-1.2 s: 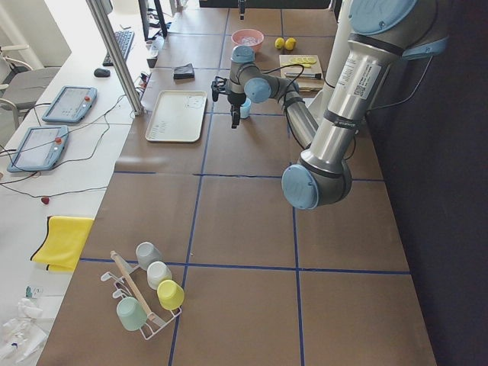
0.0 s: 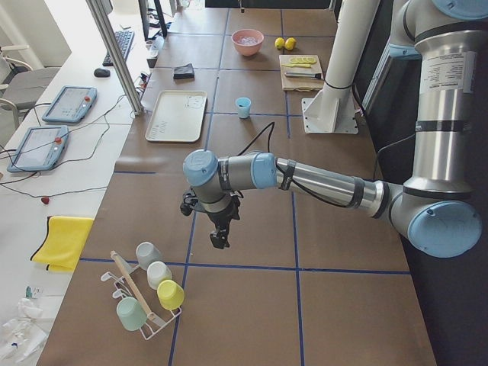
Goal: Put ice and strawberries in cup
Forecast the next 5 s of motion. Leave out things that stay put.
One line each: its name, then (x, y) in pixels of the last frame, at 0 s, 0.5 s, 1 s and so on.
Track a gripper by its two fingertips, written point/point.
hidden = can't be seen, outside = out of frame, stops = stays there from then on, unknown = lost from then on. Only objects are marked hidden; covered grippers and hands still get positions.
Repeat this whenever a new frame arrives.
left gripper: (219, 249)/(227, 246) (220, 261)/(228, 258) (222, 274)/(229, 270) (224, 283)/(230, 279) (225, 281)/(230, 277) stops

